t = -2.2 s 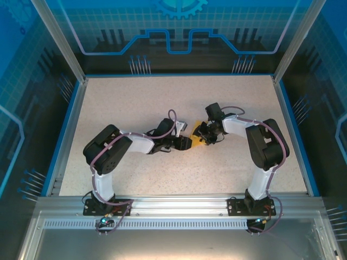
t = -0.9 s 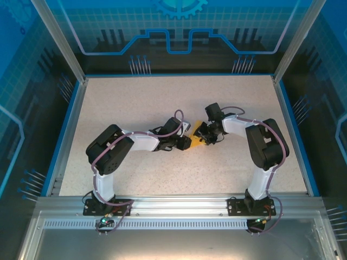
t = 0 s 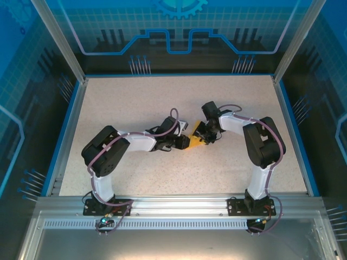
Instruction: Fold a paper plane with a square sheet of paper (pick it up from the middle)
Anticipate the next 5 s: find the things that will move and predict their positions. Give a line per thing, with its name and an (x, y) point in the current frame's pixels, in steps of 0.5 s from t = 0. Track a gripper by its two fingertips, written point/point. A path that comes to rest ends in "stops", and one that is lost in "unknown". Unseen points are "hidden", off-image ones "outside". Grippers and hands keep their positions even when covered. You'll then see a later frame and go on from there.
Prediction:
robot's right gripper: (196, 140)/(202, 144) (196, 140)/(202, 144) (196, 140)/(202, 144) (196, 140)/(202, 144) (196, 140)/(202, 144) (195, 140)/(202, 144) (195, 140)/(202, 144) (194, 140)/(202, 144) (194, 139)/(201, 143) (199, 133)/(208, 137) (200, 134)/(207, 136)

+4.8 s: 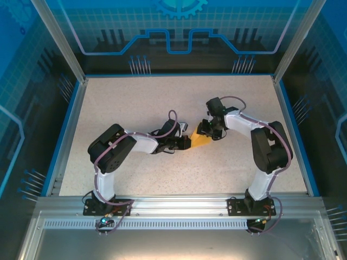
robot's left gripper: (190, 144)/(190, 145) (190, 145)/(190, 145) (188, 143)/(191, 143) (193, 136)/(195, 136) (195, 137)/(197, 137) (194, 139)/(195, 139) (194, 137)/(196, 136) (196, 138)/(198, 138) (194, 140)/(195, 140) stops
robot's right gripper: (200, 134)/(207, 136) (200, 133)/(206, 135) (202, 134)/(207, 135) (202, 133)/(208, 135) (202, 134)/(208, 135) (202, 133)/(208, 135) (202, 134)/(208, 136) (202, 134)/(208, 136) (202, 133)/(208, 136) (202, 126)/(209, 128) (197, 134)/(198, 134)

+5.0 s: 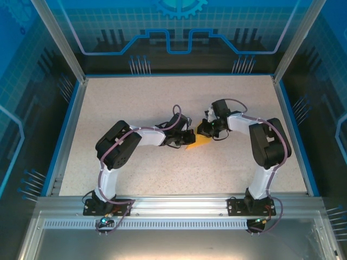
robot's left gripper: (193, 141)/(194, 140) (193, 140)/(194, 140) (195, 141)/(196, 141) (190, 143)/(191, 143) (188, 145)/(190, 144) (192, 141)/(193, 141) (189, 143)/(189, 143) (189, 143)/(189, 143) (189, 143)/(189, 143) (187, 144)/(188, 143) (183, 146)/(184, 146)
robot's right gripper: (197, 134)/(198, 134) (197, 136)/(197, 136) (197, 136)/(197, 136) (197, 135)/(197, 135) (196, 135)/(197, 135) (196, 135)/(197, 135) (196, 134)/(197, 135) (195, 130)/(196, 131) (192, 139)/(192, 139) (190, 139)/(190, 139) (188, 141)/(188, 141)

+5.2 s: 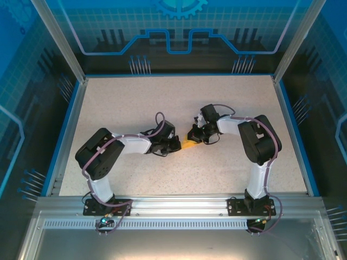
robot's left gripper: (179, 148)/(179, 148) (181, 146)/(181, 146) (182, 148)/(183, 147) (181, 148)/(182, 147) (185, 143)/(186, 143) (184, 146)/(184, 146) (183, 146)/(184, 146) (183, 146)/(184, 146) (181, 141)/(187, 139) (179, 136)/(186, 135) (177, 135)/(185, 133)
robot's right gripper: (188, 141)/(188, 141) (188, 141)/(188, 141) (188, 141)/(188, 141) (188, 141)/(188, 141) (187, 140)/(187, 140) (189, 139)/(189, 139) (195, 133)/(195, 133) (204, 124)/(204, 124) (207, 113)/(212, 116) (195, 128)/(203, 132) (192, 131)/(200, 135)

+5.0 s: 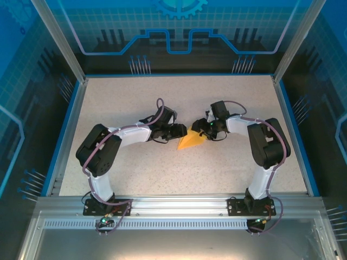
orange folded paper: (194, 136) (192, 136) (197, 125) (195, 121) (184, 129) (170, 140) (171, 142) stops
robot's left gripper: (177, 135)/(185, 133) (174, 137)/(182, 134) (156, 129)/(167, 123) (137, 121)/(151, 111) (122, 112)/(137, 102) (122, 113)/(136, 102) (122, 115)/(136, 105) (124, 126)/(138, 115) (133, 136)/(146, 125) (143, 140)/(155, 130) (154, 147)/(164, 138)
robot's right gripper: (192, 131)/(200, 135) (189, 128)/(193, 132) (194, 125)/(194, 125) (194, 117)/(194, 117) (185, 132)/(186, 131) (172, 144)/(176, 140) (154, 147)/(162, 141) (175, 151)/(181, 144) (182, 145)/(187, 141) stops

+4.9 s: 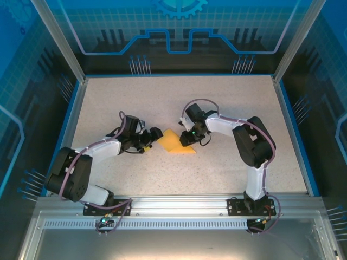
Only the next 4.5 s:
robot's left gripper: (152, 146)/(162, 137) (162, 156)/(170, 148) (166, 156)/(171, 151) (166, 154)/(170, 150) (167, 152)/(171, 147) (169, 151)/(173, 146) (171, 148)/(172, 147) (170, 145)/(170, 145) (166, 142)/(166, 142) (164, 143)/(165, 143)
robot's right gripper: (183, 144)/(188, 142) (184, 144)/(188, 143) (184, 144)/(188, 143) (184, 144)/(188, 143) (184, 144)/(188, 143) (184, 144)/(188, 143) (184, 143)/(188, 143) (185, 141)/(193, 137) (175, 149)/(180, 143) (171, 148)/(176, 142)

